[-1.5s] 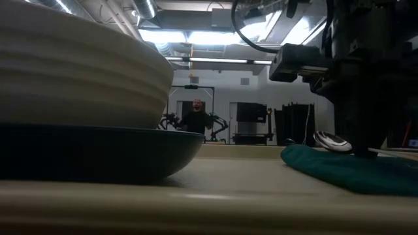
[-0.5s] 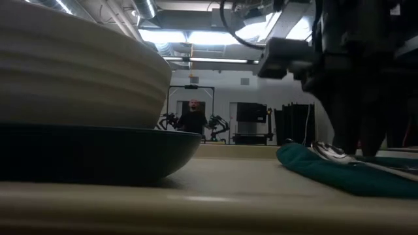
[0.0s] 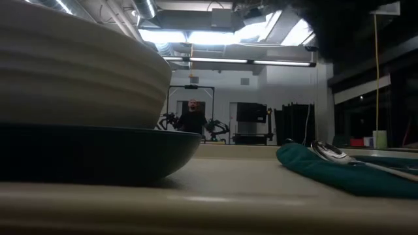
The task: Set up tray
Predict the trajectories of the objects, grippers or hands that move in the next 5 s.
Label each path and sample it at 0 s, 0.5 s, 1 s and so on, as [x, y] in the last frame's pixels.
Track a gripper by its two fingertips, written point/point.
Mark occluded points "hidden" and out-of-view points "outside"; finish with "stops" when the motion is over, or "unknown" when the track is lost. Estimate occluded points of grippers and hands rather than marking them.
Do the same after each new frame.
fork with orange handle: hidden hidden hidden hidden hidden hidden hidden hidden hidden [358, 82] [352, 108]
left gripper: [330, 59]/[353, 57] [264, 89]/[283, 88] [198, 120]/[213, 119] [156, 145]/[172, 145] [161, 152]/[178, 152] [163, 153]/[172, 153] outside outside outside [327, 93]/[338, 89] [320, 116]/[330, 112]

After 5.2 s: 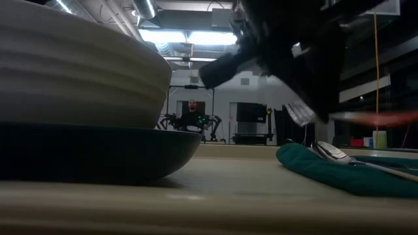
fork with orange handle: [354, 117] [357, 131] [359, 144] [356, 158] [355, 167] [357, 171] [354, 172] [353, 172] [352, 173] [350, 174] [348, 175]
left gripper: [323, 123]/[333, 119] [333, 136]/[342, 131] [342, 148]/[352, 143] [332, 158]/[343, 153] [328, 165]/[340, 160] [334, 169]/[347, 165] [331, 171]/[345, 166] [326, 170]/[341, 166] outside outside outside

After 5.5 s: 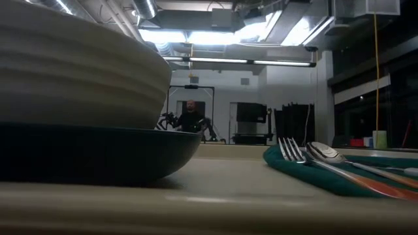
left gripper: outside outside outside [120, 8]/[106, 3] outside outside outside outside outside [100, 10]/[91, 2] [98, 3]/[81, 1]
right gripper: outside outside outside outside outside outside outside [325, 41]/[351, 62] [321, 72]/[350, 93] [321, 67]/[349, 91] [321, 67]/[349, 91]

